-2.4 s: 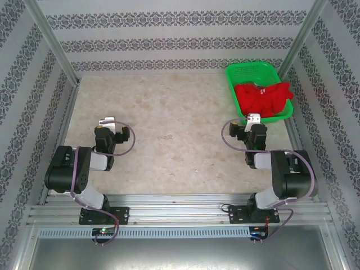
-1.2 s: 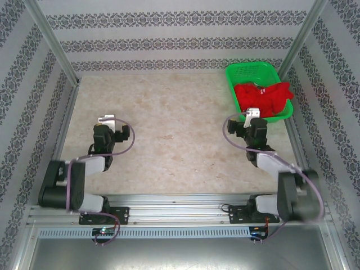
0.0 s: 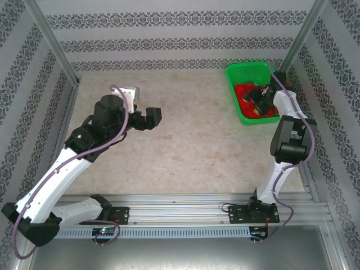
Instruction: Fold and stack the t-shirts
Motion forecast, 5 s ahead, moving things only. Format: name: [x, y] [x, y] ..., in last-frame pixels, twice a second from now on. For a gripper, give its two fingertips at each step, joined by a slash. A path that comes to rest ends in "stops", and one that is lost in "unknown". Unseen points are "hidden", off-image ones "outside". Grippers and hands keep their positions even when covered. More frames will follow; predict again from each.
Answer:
red t-shirt with bear print: [262, 100] [261, 100] [267, 73] [195, 85] [198, 79] [201, 108] [182, 135] stops
robot's left gripper: [138, 106]/[159, 110] [123, 107]/[146, 110] [125, 104]/[149, 107] [102, 80]/[126, 76] [105, 81]/[129, 79] [107, 88]/[130, 87] [92, 110]/[116, 107] [137, 120]/[157, 120] [169, 125]/[180, 126] [177, 138]/[180, 139] [167, 141]/[167, 141]
robot's right gripper: [245, 100]/[254, 110] [248, 99]/[248, 99] [255, 38]/[255, 38] [216, 12]/[216, 12] [204, 40]/[204, 40] [179, 67]/[179, 67] [125, 122]/[137, 127] [201, 103]/[216, 110] [209, 127]/[224, 135] stops

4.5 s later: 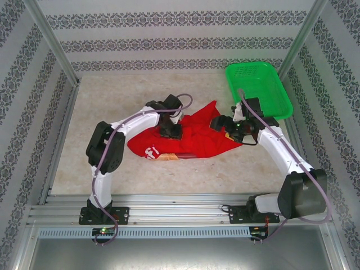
red t-shirt with bear print: [182, 135] [181, 136] [179, 138] [178, 142] [178, 141] [180, 136] [182, 137] [183, 138] [181, 140] [178, 141] [178, 141]
robot's left gripper: [177, 139]/[179, 139] [166, 141]/[166, 141] [149, 165]/[149, 165] [136, 169]/[146, 166] [145, 167]/[154, 163] [160, 141]/[161, 141] [153, 141]/[155, 140] [163, 135]/[172, 135] [150, 141]/[165, 135] [143, 166]/[152, 156] [149, 168]/[154, 163]
robot's right gripper: [211, 127]/[225, 135] [210, 128]/[223, 136] [207, 129]/[220, 137] [204, 133]/[217, 140] [198, 142]/[213, 147] [199, 143]/[214, 147] [203, 142]/[217, 147] stops

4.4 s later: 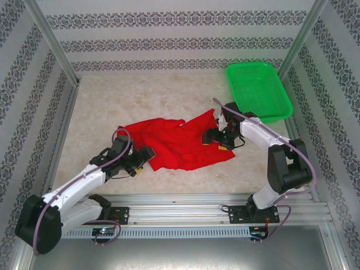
robot's left gripper: [143, 166]/[154, 155] [147, 168]/[153, 161] [156, 164]/[159, 161] [159, 150]/[159, 150] [143, 151]/[143, 151] [145, 156]/[145, 156] [150, 161]/[150, 161] [163, 150]/[173, 148] [152, 153]/[163, 149] [157, 152]/[165, 149] [158, 155]/[167, 154]
robot's right gripper: [204, 143]/[218, 148] [205, 143]/[220, 148] [208, 142]/[222, 146] [211, 142]/[225, 147] [219, 138]/[232, 146] [216, 137]/[229, 145] [216, 138]/[229, 146] stops

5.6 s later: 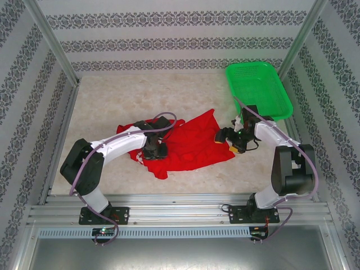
red t-shirt with bear print: [178, 143] [178, 143] [178, 143] [178, 143] [178, 141] [177, 134] [173, 126] [174, 130] [176, 134] stops
robot's left gripper: [159, 159]/[161, 158] [156, 152]/[156, 152] [138, 154]/[138, 154] [136, 157]/[136, 157] [135, 156]/[135, 156] [130, 142]/[130, 142] [117, 105]/[117, 105] [113, 108]/[113, 108] [118, 142]/[118, 142] [120, 145]/[121, 144] [123, 143]/[123, 143]
robot's right gripper: [216, 142]/[229, 149] [217, 141]/[230, 148] [216, 126]/[226, 134] [211, 130]/[218, 136] [211, 127]/[212, 127] [219, 102]/[219, 102] [236, 74]/[236, 75] [245, 76]/[245, 76] [221, 111]/[221, 112] [215, 111]/[221, 116] [216, 143]/[221, 147]

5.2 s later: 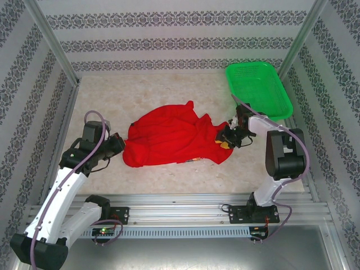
red t-shirt with bear print: [177, 137] [177, 137] [176, 136] [176, 106] [175, 86] [172, 78] [163, 48] [153, 61] [166, 113] [174, 135] [171, 138]
robot's left gripper: [123, 143]/[123, 143] [122, 143]/[122, 143] [121, 143]/[122, 143] [97, 81]/[98, 80] [70, 30]/[70, 30] [91, 8]/[91, 8] outside [63, 8]/[63, 8] [114, 137]/[114, 137] [106, 163]/[106, 163] [99, 165]/[99, 165]
robot's right gripper: [216, 142]/[221, 146] [214, 142]/[218, 145] [218, 133]/[218, 133] [240, 72]/[240, 73] [264, 29]/[264, 29] [248, 22]/[248, 23] [247, 8]/[247, 8] [246, 34]/[246, 35] [233, 136]/[233, 136] [233, 163]/[234, 164] [236, 166]/[236, 167]

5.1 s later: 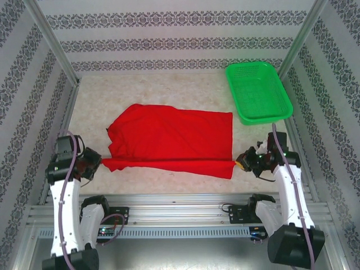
red t-shirt with bear print: [170, 139] [171, 100] [170, 105] [168, 131] [169, 136] [171, 139] [173, 142] stops
robot's left gripper: [99, 161]/[99, 161] [94, 58]/[94, 58] [88, 60]/[88, 60] [96, 156]/[96, 156] [98, 180]/[99, 172] [110, 169]/[116, 157] [121, 183]/[129, 175] [122, 180]/[127, 174] [124, 182]/[127, 178] [120, 173]/[120, 173] [105, 177]/[105, 177]
robot's right gripper: [236, 162]/[236, 162] [244, 84]/[244, 84] [247, 93]/[248, 93] [236, 156]/[237, 156] [241, 166]/[242, 167] [243, 167]/[244, 167] [244, 167]/[244, 167] [243, 167]/[244, 167] [243, 167]/[244, 167] [245, 165]/[245, 165] [248, 168]/[248, 169]

